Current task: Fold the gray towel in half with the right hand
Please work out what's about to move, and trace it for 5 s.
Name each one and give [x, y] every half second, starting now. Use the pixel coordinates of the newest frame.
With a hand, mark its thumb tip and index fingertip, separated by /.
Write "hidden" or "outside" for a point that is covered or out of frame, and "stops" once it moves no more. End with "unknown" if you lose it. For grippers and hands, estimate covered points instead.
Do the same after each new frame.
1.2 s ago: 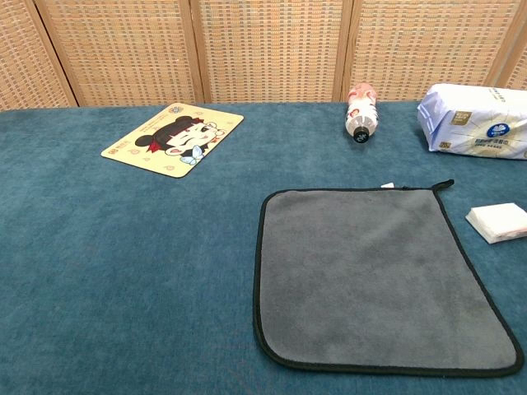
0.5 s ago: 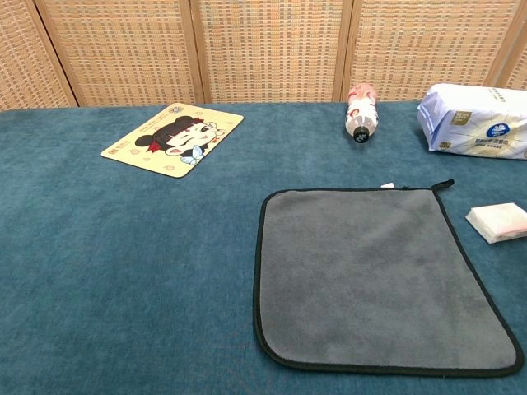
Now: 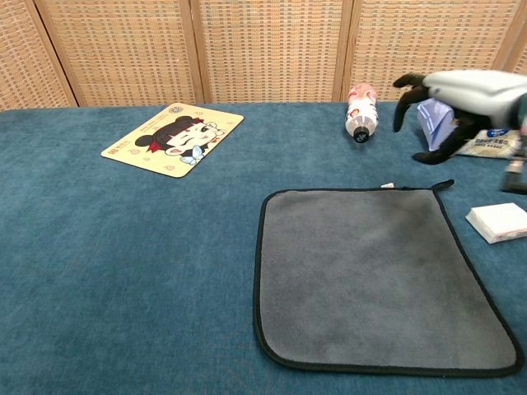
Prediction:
gray and green towel: [375, 283] [375, 283] [375, 283] [375, 283] [375, 282] [376, 283] [378, 294] [382, 307] [385, 312] [387, 314] [388, 315]
five-fingered robot hand: [414, 156]/[396, 130] [377, 189]/[366, 171] [380, 199]/[371, 186] [380, 197]/[378, 190] [379, 196]/[377, 189] [391, 207]/[387, 198] [413, 255]/[407, 247] [429, 298]/[423, 292] [445, 322]/[438, 314] [463, 342]/[455, 334] [475, 360]/[449, 333]

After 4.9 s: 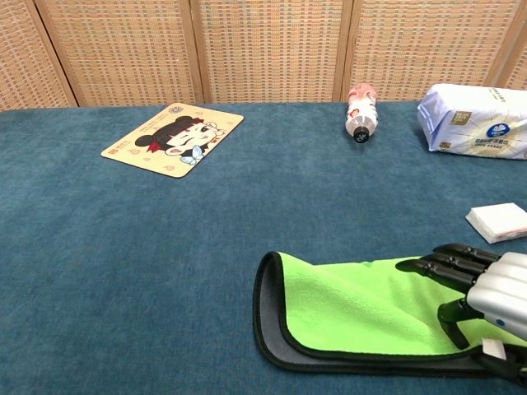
five-fingered robot hand: [473, 355]/[464, 346] [483, 377]/[390, 281] [416, 371]/[363, 318] [358, 370]/[318, 327] [342, 364]/[311, 327] [340, 363]/[318, 336] [339, 363]/[326, 347] [335, 371]/[326, 358] [344, 386]/[296, 343] [379, 351]/[282, 254] [403, 286]/[321, 176]

